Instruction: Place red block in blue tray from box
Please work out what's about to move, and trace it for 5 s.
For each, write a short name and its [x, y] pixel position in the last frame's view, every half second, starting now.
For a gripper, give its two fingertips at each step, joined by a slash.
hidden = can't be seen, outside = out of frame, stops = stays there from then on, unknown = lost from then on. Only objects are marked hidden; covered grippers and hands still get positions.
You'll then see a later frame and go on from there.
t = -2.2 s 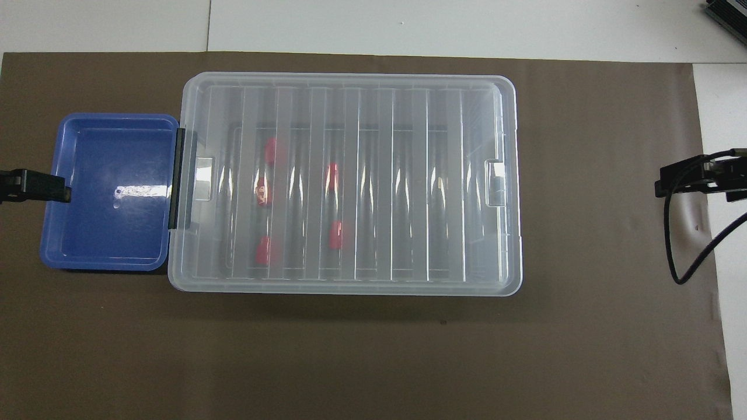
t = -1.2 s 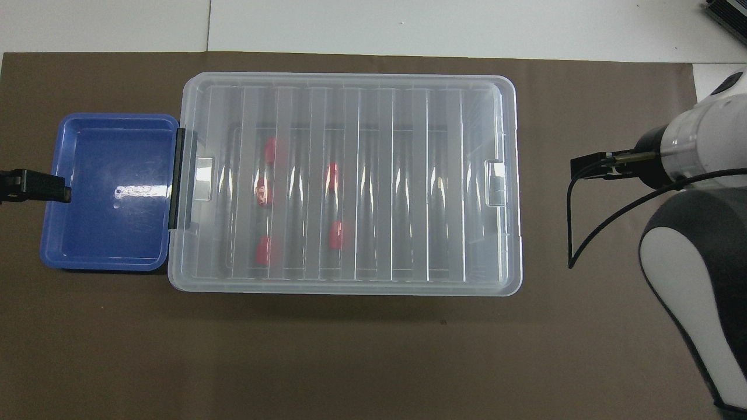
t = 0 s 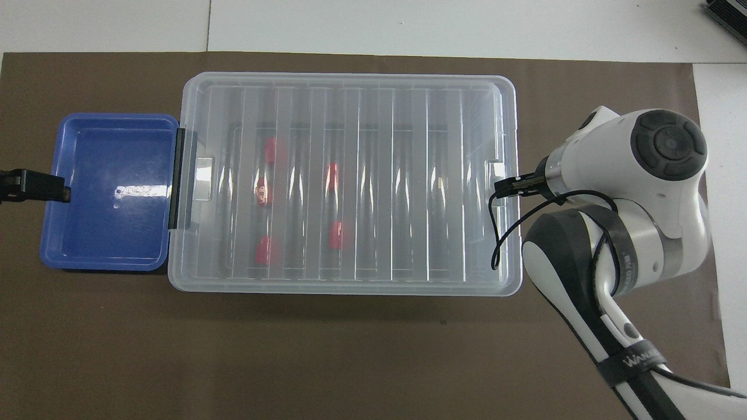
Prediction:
clear plastic box lid: [348, 183] [374, 182] [398, 182] [413, 182] [428, 182] [442, 183] [457, 183] [464, 183] stops
robot's left gripper: [61, 193]/outside [61, 193]/outside [61, 193]/outside [61, 193]/outside [61, 193]/outside [62, 193]/outside [63, 193]/outside [63, 193]/outside [63, 193]/outside [63, 188]/outside [121, 163]/[61, 176]
robot's right gripper: [554, 182]/[506, 189] [579, 175]/[529, 184] [605, 174]/[555, 180] [619, 175]/[568, 180] [635, 175]/[582, 180] [646, 176]/[593, 180] [666, 179]/[612, 182] [673, 181]/[619, 183] [676, 183]/[622, 185] [689, 180]/[631, 177] [728, 211]/[664, 201]

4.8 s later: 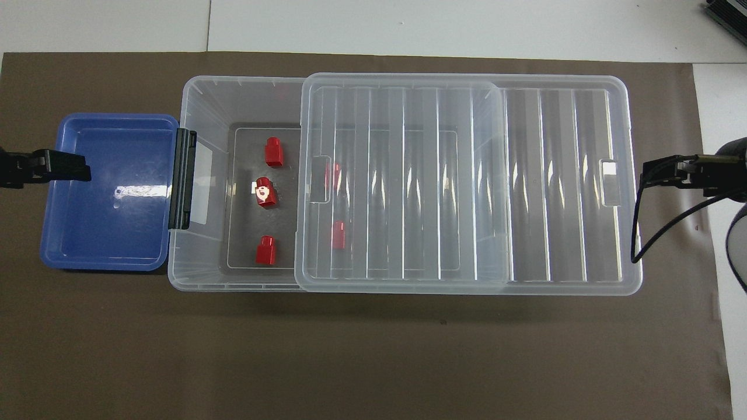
red block: [265, 192] [265, 192] [265, 192] [265, 192] [265, 192] [265, 192] [265, 192] [264, 192] [258, 189] [238, 185] [194, 179]
robot's left gripper: [79, 172]/[14, 180] [154, 160]/[98, 177] [236, 166]/[188, 184] [257, 164]/[211, 180] [272, 168]/[228, 182] [288, 176]/[248, 186] [290, 185]/[251, 194] [286, 188]/[252, 194] [272, 190]/[257, 194] [248, 182]/[231, 187] [206, 175]/[187, 182]
robot's right gripper: [705, 188]/[645, 180] [734, 216]/[667, 207] [723, 214]/[657, 206] [721, 211]/[655, 208] [718, 211]/[653, 208] [713, 207]/[649, 208] [713, 207]/[650, 208] [719, 205]/[654, 206] [717, 204]/[653, 201] [716, 205]/[652, 201] [706, 194]/[660, 193]

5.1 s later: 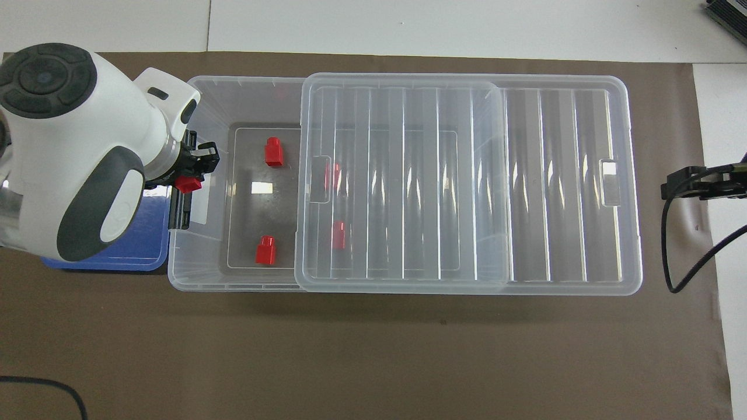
clear plastic box lid: [467, 183] [467, 183] [467, 183] [467, 183] [461, 183] [427, 184] [391, 184] [372, 184] [364, 184] [353, 184] [349, 184]
red block: [187, 178] [108, 170] [56, 169] [95, 186] [104, 192] [111, 190] [117, 188] stops
robot's left gripper: [198, 174]/[178, 180] [119, 168]/[97, 170] [64, 173]/[43, 173] [102, 189]/[85, 188] [110, 195]/[93, 195] [123, 191]/[108, 191] [126, 188]/[110, 189] [137, 188]/[103, 187] [97, 180]/[46, 179] [62, 188]/outside [63, 194]/outside
robot's right gripper: [704, 192]/[665, 191] [697, 184]/[696, 184] [672, 177]/[672, 177] [649, 172]/[649, 172] [626, 167]/[626, 167] [587, 166]/[587, 167] [552, 169]/[551, 169] [539, 171]/[539, 171] [536, 172]/[536, 172] [524, 173]/[523, 173] [521, 173]/[521, 173]

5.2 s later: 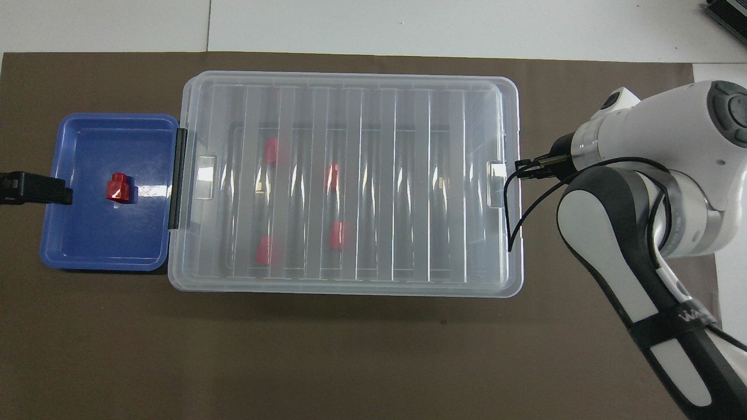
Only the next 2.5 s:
robot's left gripper: [63, 195]/outside [70, 193]/[4, 199] [82, 195]/[17, 199] [79, 198]/[14, 198] stops
robot's right gripper: [522, 173]/[521, 173] [588, 167]/[585, 167] [686, 193]/[636, 190] [706, 208]/[642, 201] [713, 207]/[647, 202] [713, 207]/[647, 202]

